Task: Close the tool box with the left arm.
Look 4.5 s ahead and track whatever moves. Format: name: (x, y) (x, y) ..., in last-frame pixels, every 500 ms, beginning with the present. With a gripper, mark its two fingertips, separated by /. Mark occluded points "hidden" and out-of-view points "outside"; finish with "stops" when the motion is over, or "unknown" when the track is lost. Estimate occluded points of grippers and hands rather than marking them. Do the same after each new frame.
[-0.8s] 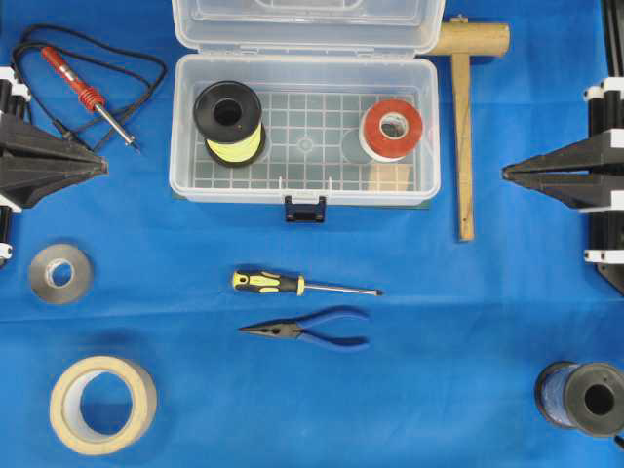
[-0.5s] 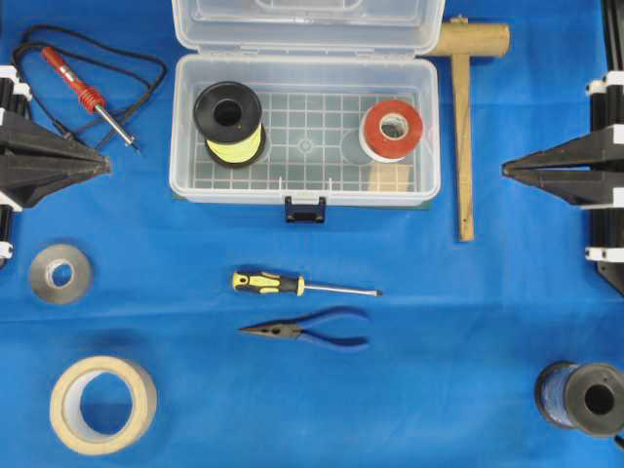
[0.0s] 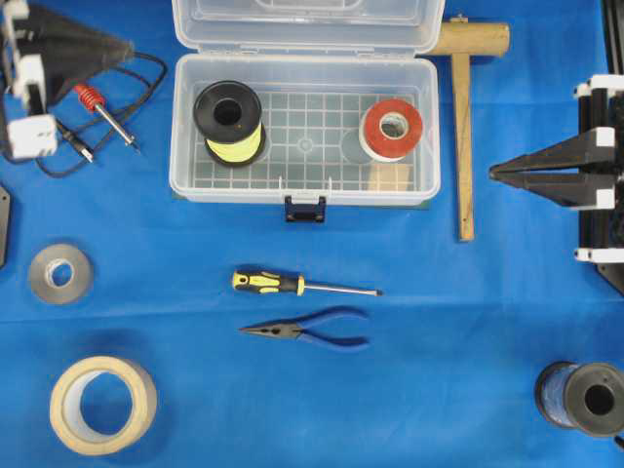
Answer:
clear plastic toolbox lid: (308, 10) (308, 10) (308, 10) (309, 11) (310, 13) (312, 14) (310, 52) (307, 100) (306, 112) (306, 112)
left gripper: (133, 47)/(133, 54) outside outside outside outside outside outside (214, 114)/(217, 181) (161, 127)/(161, 193) (103, 140)/(98, 207)
right gripper: (489, 170)/(489, 176) (478, 168)/(478, 175) (467, 166)/(467, 173) (465, 163)/(465, 170) (465, 159)/(465, 166) stops

